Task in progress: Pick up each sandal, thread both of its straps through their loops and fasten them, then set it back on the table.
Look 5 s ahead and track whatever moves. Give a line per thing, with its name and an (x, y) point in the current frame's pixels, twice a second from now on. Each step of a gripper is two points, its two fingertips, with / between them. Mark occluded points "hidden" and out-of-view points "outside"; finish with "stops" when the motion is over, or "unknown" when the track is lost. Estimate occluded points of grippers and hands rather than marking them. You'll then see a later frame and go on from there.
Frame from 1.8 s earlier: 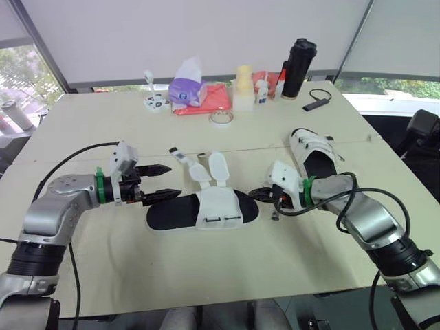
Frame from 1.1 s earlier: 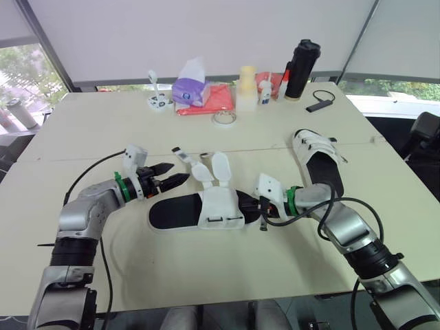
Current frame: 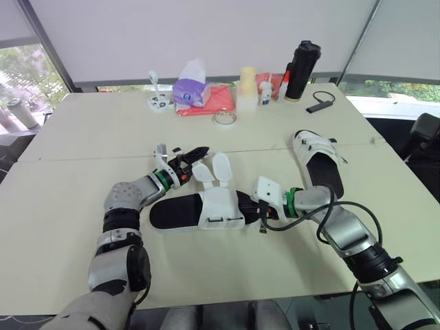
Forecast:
left gripper: (198, 161)/(210, 148) (190, 155)/(197, 134) (193, 159)/(202, 138) (199, 166)/(208, 148) (208, 182)/(216, 170) (218, 197)/(224, 192) (223, 211)/(227, 209) (219, 219)/(222, 218) (216, 227)/(221, 217) (206, 227)/(214, 204) (197, 224)/(203, 209)

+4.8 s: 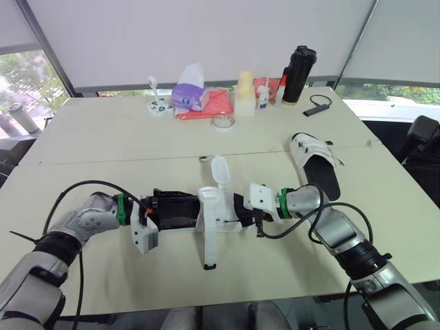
left gripper: (195, 221)/(202, 199) (199, 228)/(205, 224) (203, 234)/(208, 249) (209, 229)/(214, 240) (216, 222)/(220, 222) (210, 191)/(213, 189) (213, 192)/(215, 190) (214, 195)/(217, 193) stops

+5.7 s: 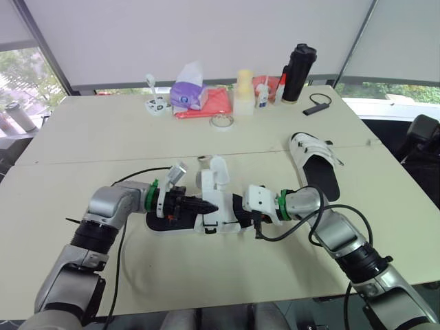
left gripper: (216, 210)/(219, 208) (217, 221)/(219, 219) (203, 209)/(208, 233) (201, 227)/(207, 251) (208, 234)/(215, 257) (213, 241)/(219, 255) (214, 252)/(216, 254) (203, 275)/(205, 278) (217, 247)/(220, 249) (228, 196)/(230, 195) (215, 175)/(229, 185)

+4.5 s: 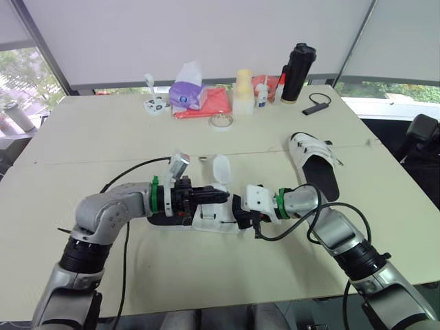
left gripper: (228, 196)/(230, 195) (215, 175)/(229, 185) (195, 165)/(201, 160) (203, 181)/(208, 177) (206, 177)/(210, 173) (214, 164)/(217, 162) (217, 164)/(220, 162) (215, 165)/(218, 163) (214, 171)/(217, 169) (212, 178)/(215, 176) (204, 176)/(207, 174)

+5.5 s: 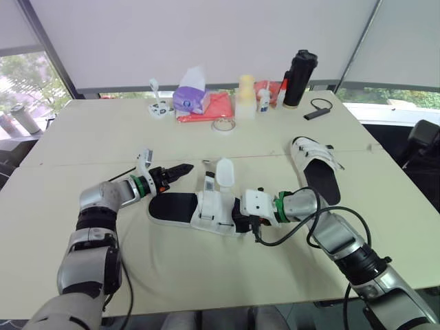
left gripper: (191, 168)/(194, 166) (201, 176)/(204, 174) (211, 183)/(213, 181) (202, 186)/(205, 185) (200, 167)/(202, 165) (207, 163)/(215, 158) (217, 156)/(224, 151) (227, 147)/(233, 143) (237, 138)/(241, 135) (233, 140)/(236, 138) (229, 190)/(234, 186)

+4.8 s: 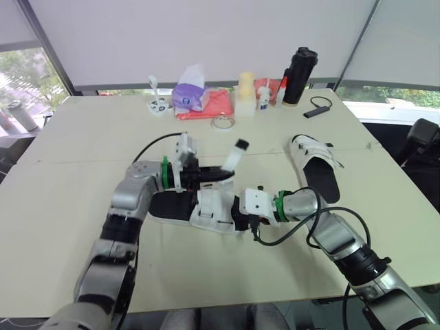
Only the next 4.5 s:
left gripper: (232, 175)/(235, 173) (225, 212)/(233, 206) (216, 249)/(229, 233) (198, 271)/(209, 230) (205, 243)/(213, 255) (224, 245)/(228, 251) (230, 210)/(233, 209) (235, 195)/(238, 194) (237, 200)/(240, 198) (235, 207)/(238, 205)

